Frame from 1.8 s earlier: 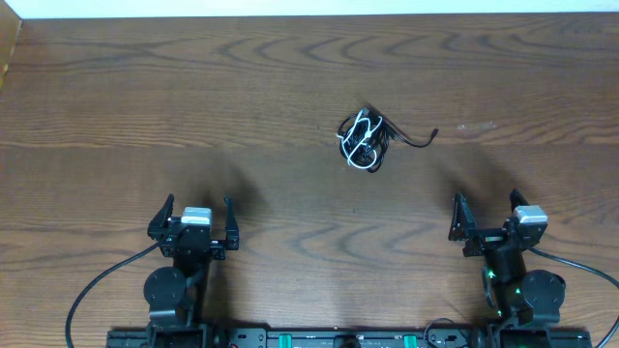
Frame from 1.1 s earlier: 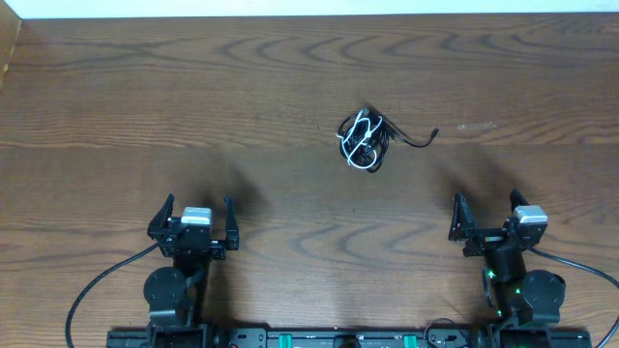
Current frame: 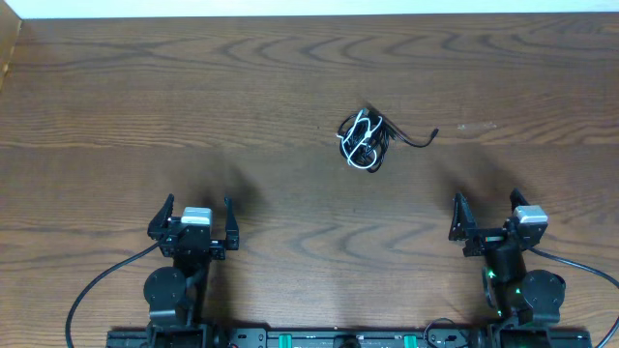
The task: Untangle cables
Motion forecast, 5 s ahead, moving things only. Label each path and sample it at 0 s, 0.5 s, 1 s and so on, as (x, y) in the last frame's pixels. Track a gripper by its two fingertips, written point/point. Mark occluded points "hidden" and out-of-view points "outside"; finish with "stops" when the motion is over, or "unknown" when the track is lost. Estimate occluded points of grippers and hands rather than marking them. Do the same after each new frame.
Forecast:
robot's left gripper: (178, 197)/(231, 202) (178, 197)/(231, 202) (181, 196)/(233, 202) (199, 188)/(250, 201) (215, 169)/(263, 188) (218, 156)/(263, 168) (215, 115)/(260, 117) (257, 112)/(295, 113) (321, 103)/(354, 106) (354, 129)/(375, 132) (362, 126)/(364, 127)
robot's right gripper: (458, 195)/(509, 192) (459, 194)/(510, 192) (448, 198)/(498, 189) (442, 204)/(494, 185) (431, 198)/(477, 176) (429, 186)/(471, 172) (434, 150)/(477, 139) (434, 129)/(477, 118) (432, 128)/(472, 123) stops

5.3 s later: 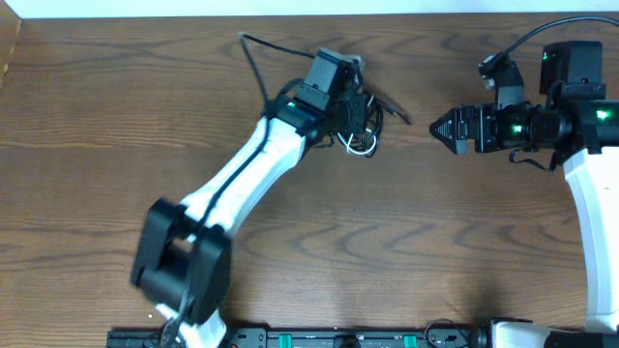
black cable: (368, 121) (367, 116) (368, 131) (365, 134) (361, 133) (366, 142) (374, 148) (326, 164) (321, 167) (331, 164) (341, 162)
white cable: (358, 129) (358, 126) (364, 138) (356, 133) (345, 124) (346, 135) (355, 141) (311, 160) (308, 160) (317, 154) (327, 148)
robot's left gripper: (362, 112)/(364, 112) (363, 106)/(365, 106) (365, 119)/(367, 118) (362, 117)/(364, 116) (304, 92)/(306, 91) (294, 117)/(296, 117) (282, 130)/(284, 130) (271, 127)/(273, 126) (311, 120)/(313, 120) (349, 108)/(351, 107) (308, 127)/(315, 125)
robot's right gripper: (431, 129)/(472, 123) (415, 121)/(449, 120) (389, 121)/(411, 125) (378, 132)/(378, 132) (421, 135)/(421, 135) (445, 146)/(445, 146) (470, 155)/(470, 155) (501, 149)/(519, 160) (473, 134)/(500, 149) (418, 118)/(439, 124) (414, 117)/(440, 127)

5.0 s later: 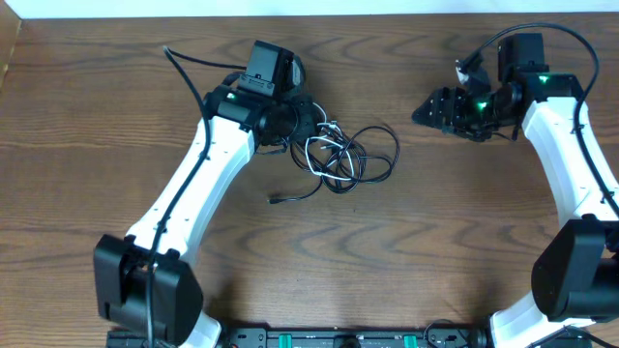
black cable: (341, 162) (341, 162) (340, 165) (334, 165) (323, 155) (331, 146) (352, 142) (361, 128) (392, 133) (380, 145) (377, 147)
white cable: (327, 148) (327, 149) (329, 151) (326, 151) (317, 144) (327, 133) (342, 129) (350, 116) (378, 114) (368, 138) (366, 144)
robot's left gripper: (308, 127)/(315, 125) (310, 152)/(323, 150) (309, 164)/(313, 163) (312, 137)/(314, 137) (325, 116)/(327, 116) (332, 102)/(333, 101) (349, 98)/(350, 97) (346, 98)/(347, 97) (322, 109)/(324, 108) (333, 115)/(335, 114) (333, 113)/(336, 111)
robot's right gripper: (414, 117)/(440, 127) (419, 121)/(449, 132) (420, 122)/(450, 133) (419, 122)/(450, 134) (391, 120)/(420, 127) (356, 122)/(380, 120) (339, 125)/(351, 120) (344, 120)/(345, 120) (382, 103)/(382, 103) (382, 104)/(382, 104) (383, 99)/(383, 99)

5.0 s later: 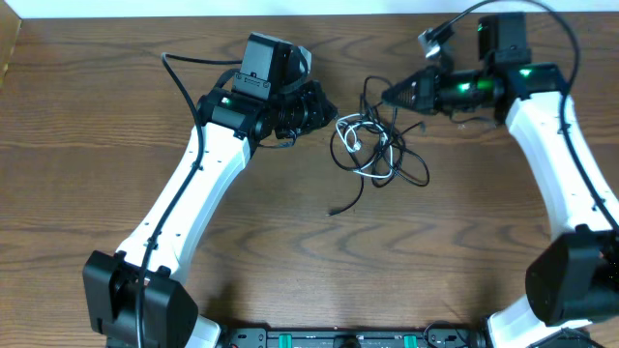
black cable: (377, 147) (428, 117) (445, 121) (447, 124) (449, 126) (453, 127) (455, 127) (456, 129) (452, 131) (436, 133) (414, 142)
white cable: (366, 144) (411, 114) (430, 119) (432, 122) (435, 123) (441, 123) (444, 123) (445, 124) (431, 128) (390, 117) (360, 124)
robot's left gripper: (332, 113)/(337, 111) (333, 125)/(341, 123) (368, 105)/(392, 102) (397, 119)/(423, 114) (415, 134)/(440, 131) (408, 123)/(431, 121) (425, 119)/(447, 118) (421, 125)/(433, 124) (381, 131)/(383, 131) (306, 85)/(308, 85) (252, 56)/(254, 56)
robot's right gripper: (385, 96)/(385, 96) (453, 63)/(453, 63) (466, 80)/(466, 80) (464, 88)/(464, 88) (464, 90)/(464, 90) (464, 93)/(464, 93) (464, 95)/(464, 95) (463, 97)/(463, 97) (467, 100)/(467, 100) (481, 107)/(481, 107) (486, 124)/(486, 124)

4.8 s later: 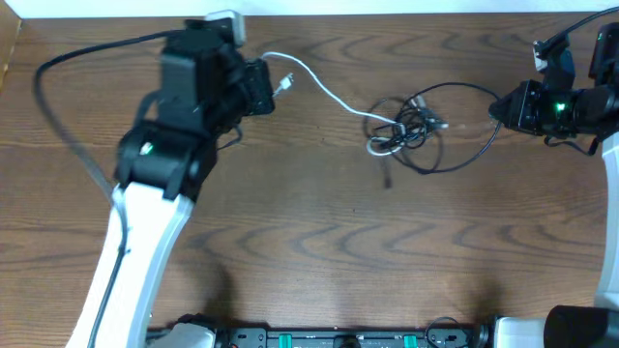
black cable: (425, 130) (402, 155) (401, 156) (399, 157) (399, 157) (399, 155) (399, 154) (399, 151) (394, 147) stops
white cable: (354, 108) (368, 143) (370, 140) (372, 138) (372, 138) (373, 138) (373, 137) (375, 136) (370, 133) (366, 133) (372, 129)
robot's left gripper: (265, 68)/(267, 67) (260, 53)/(262, 53) (302, 87)/(307, 88) (326, 133)/(345, 143) (340, 133)/(356, 146) (348, 129)/(360, 140) (351, 131)/(358, 137) (356, 137)/(361, 142) (347, 121)/(348, 122) (365, 78)/(367, 79) (354, 84)/(356, 85)
robot's right gripper: (491, 110)/(491, 110) (465, 132)/(492, 141) (437, 111)/(476, 116) (436, 113)/(476, 119) (437, 113)/(476, 119) (437, 113)/(476, 120) (437, 114)/(476, 120) (436, 115)/(476, 121) (436, 115)/(476, 121) (412, 111)/(451, 112) (404, 105)/(438, 106)

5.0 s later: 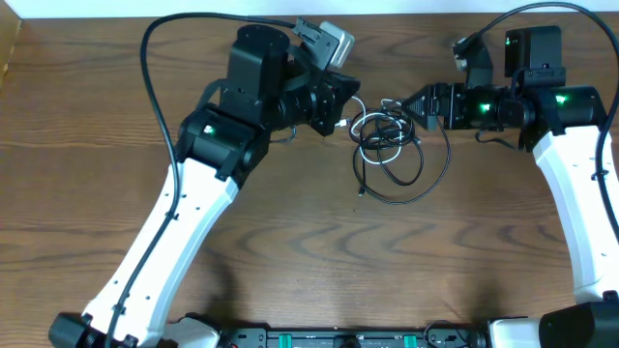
black cable: (394, 148) (394, 148) (394, 148) (394, 150) (394, 151) (395, 160) (396, 162) (397, 162) (397, 162) (397, 163) (402, 167)
white cable: (372, 129) (369, 127) (368, 127) (369, 128) (370, 130) (375, 130) (379, 133) (380, 134) (380, 135) (382, 136) (385, 140)
robot's left gripper: (354, 84)/(356, 85) (333, 94)/(337, 95) (324, 92)/(329, 92) (324, 94)/(329, 95) (323, 94)/(329, 95) (323, 95)/(330, 95) (328, 106)/(337, 106) (351, 135)/(365, 133) (353, 136)/(374, 129) (364, 135)/(383, 128) (374, 148)/(393, 142)
robot's right gripper: (404, 105)/(438, 106) (380, 111)/(391, 111) (395, 138)/(395, 138) (385, 119)/(397, 119) (390, 113)/(395, 114) (394, 145)/(399, 147) (389, 158)/(402, 161) stops

